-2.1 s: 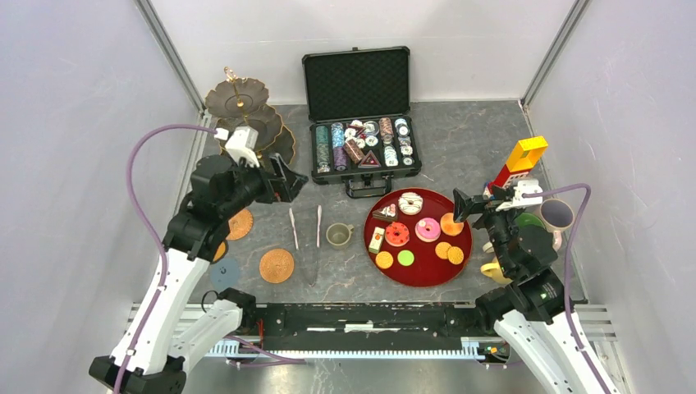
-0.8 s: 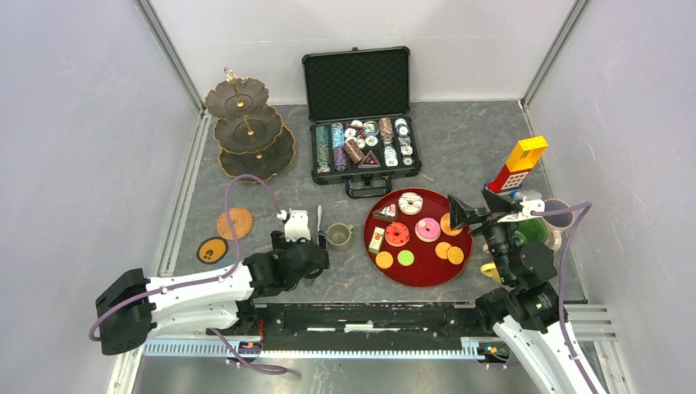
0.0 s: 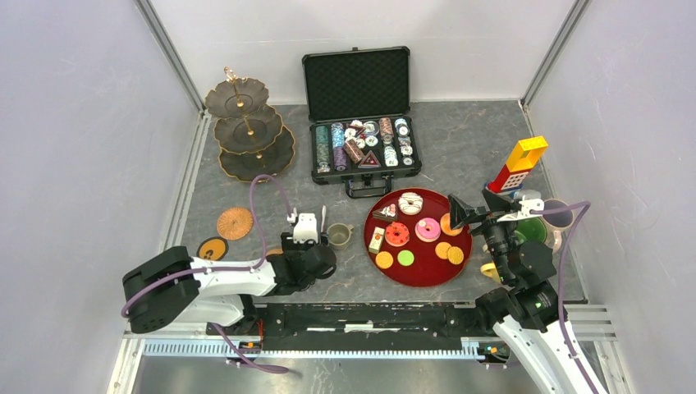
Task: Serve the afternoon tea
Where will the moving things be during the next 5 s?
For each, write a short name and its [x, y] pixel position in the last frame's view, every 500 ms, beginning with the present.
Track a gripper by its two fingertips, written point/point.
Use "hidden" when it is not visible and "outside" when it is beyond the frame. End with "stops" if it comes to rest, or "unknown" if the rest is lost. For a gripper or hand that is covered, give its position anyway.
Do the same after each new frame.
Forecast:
white-tipped serving tongs: [310, 237] [310, 237] [308, 234] [307, 231] [306, 229] [306, 229] hidden [311, 227] [330, 222] [363, 222] [381, 225]
robot's left gripper: [299, 247]/[323, 246] [297, 246]/[325, 245] [301, 245]/[321, 245] [292, 235]/[321, 231] [296, 240]/[324, 236] [299, 239]/[317, 236] [303, 242]/[320, 240] [298, 227]/[317, 227] [317, 227]/[333, 229] [356, 221]/[372, 227] [368, 232]/[384, 241]
robot's right gripper: [449, 193]/[481, 189] [447, 195]/[479, 189] [445, 196]/[477, 190] [445, 196]/[476, 190] [443, 198]/[474, 193] [441, 200]/[471, 196] [437, 200]/[466, 197] [417, 171]/[445, 167] [435, 153]/[469, 151] [444, 170]/[480, 166] [459, 171]/[495, 169]

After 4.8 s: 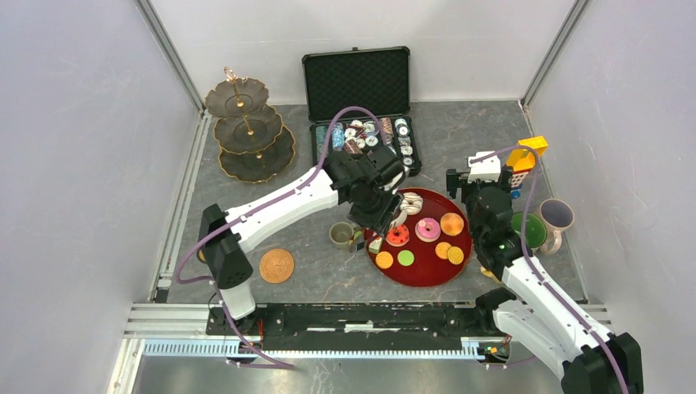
white-tipped serving tongs: [381, 225] hidden hidden hidden hidden hidden hidden [273, 216] [277, 213] [286, 210] [294, 206]
robot's left gripper: [369, 228]/[384, 236] [369, 234]/[386, 243] [367, 233]/[386, 244] [314, 219]/[333, 227] [284, 216]/[304, 218] [281, 218]/[309, 216] [288, 230]/[317, 227] [289, 230]/[317, 223] [288, 228]/[307, 225] [293, 216]/[309, 214] [285, 220]/[314, 218]

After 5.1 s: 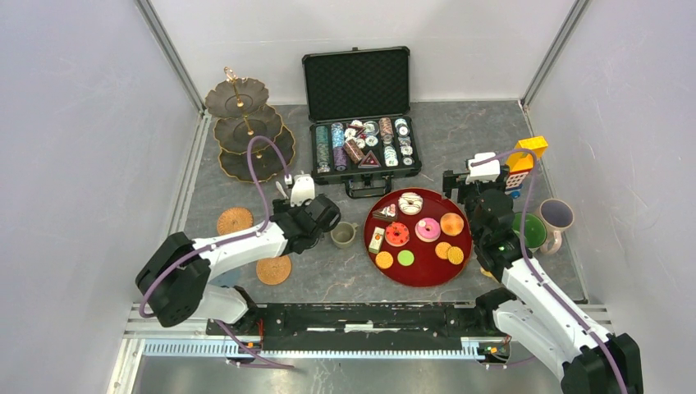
white-tipped serving tongs: [296, 205] [297, 205] [298, 205] [297, 205] [294, 201] [306, 205] [334, 218] [378, 231] [384, 236] stops
robot's left gripper: [286, 219]/[315, 215] [292, 219]/[319, 212] [293, 222]/[309, 217] [291, 218]/[310, 212] [293, 217]/[307, 212] [292, 210]/[309, 209] [318, 227]/[334, 230] [359, 235]/[375, 241] [364, 235]/[382, 244] [367, 235]/[384, 245] [370, 234]/[387, 245]

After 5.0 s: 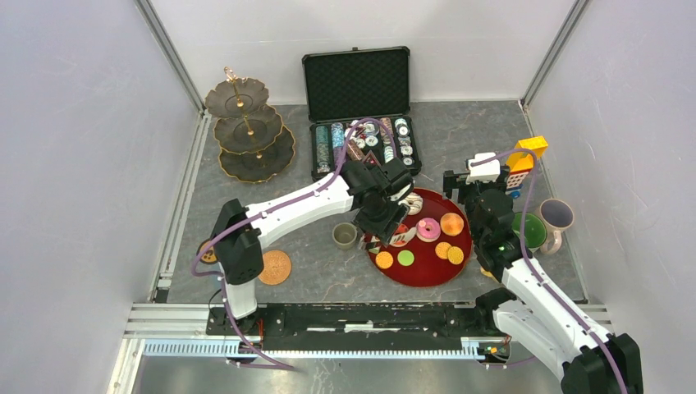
white-tipped serving tongs: [389, 237] [387, 267] [386, 273] [387, 273] [389, 271] [392, 268] [393, 264] [392, 245] [392, 229] stops
robot's left gripper: [369, 234]/[387, 245] [370, 235]/[390, 248] [346, 248]/[367, 270] [354, 255]/[365, 283] [361, 261]/[369, 290] [366, 263]/[372, 283] [364, 262]/[370, 278] [360, 247]/[373, 261] [361, 243]/[376, 257] [366, 242]/[381, 256] [370, 241]/[385, 256]

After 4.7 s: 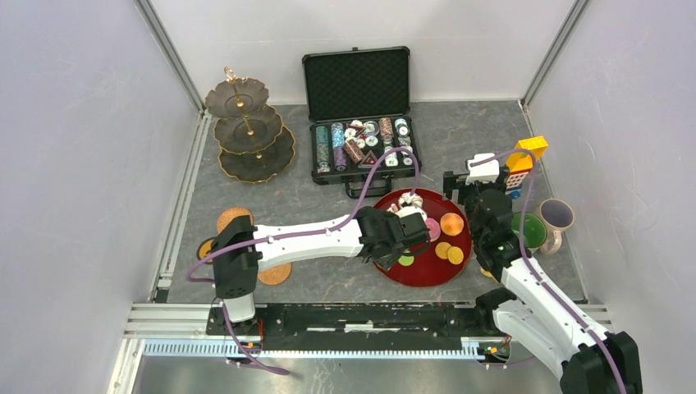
white-tipped serving tongs: [396, 232] [396, 232] [396, 232] hidden hidden [308, 148] [300, 133] [288, 119] [281, 117] [278, 123] [275, 128]
red frosted donut: hidden hidden hidden hidden hidden [306, 130] [298, 115] [286, 102] [277, 101] [272, 107] [268, 113]
robot's left gripper: [367, 242]/[383, 257] [371, 241]/[384, 253] [372, 241]/[384, 252] [357, 230]/[370, 241] [304, 190]/[320, 196] [295, 169]/[310, 174] [290, 141]/[304, 146] [280, 126]/[294, 132] [271, 124]/[285, 129] [266, 132]/[279, 137] [264, 133]/[279, 139]
robot's right gripper: [450, 172]/[485, 168] [450, 173]/[485, 169] [450, 173]/[485, 170] [450, 173]/[485, 170] [444, 176]/[479, 171] [441, 177]/[475, 171] stops

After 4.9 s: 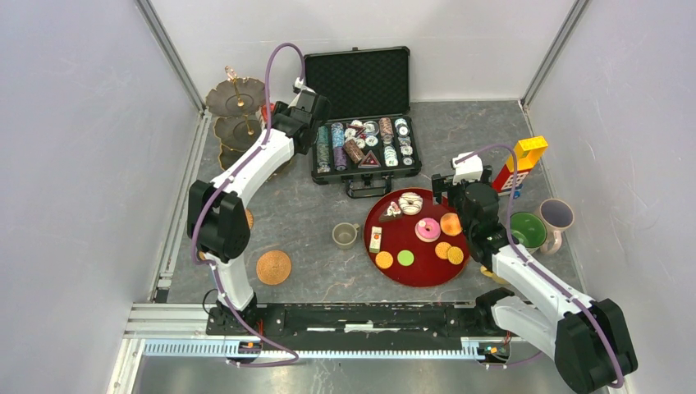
white-tipped serving tongs: [275, 127] [273, 129] hidden hidden [389, 215] [405, 243] hidden hidden hidden hidden hidden
robot's left gripper: [264, 133]/[279, 139] [263, 132]/[279, 138] [278, 136]/[293, 141] [317, 154]/[333, 162] [358, 213]/[371, 225] [382, 240]/[394, 255] [385, 239]/[397, 254] [393, 233]/[405, 248] [393, 233]/[402, 246] [377, 220]/[388, 234] [306, 179]/[320, 189]
robot's right gripper: [438, 179]/[471, 173] [437, 179]/[470, 173] [436, 180]/[468, 173] [436, 180]/[468, 173] [439, 178]/[472, 172] [451, 178]/[485, 178] stops

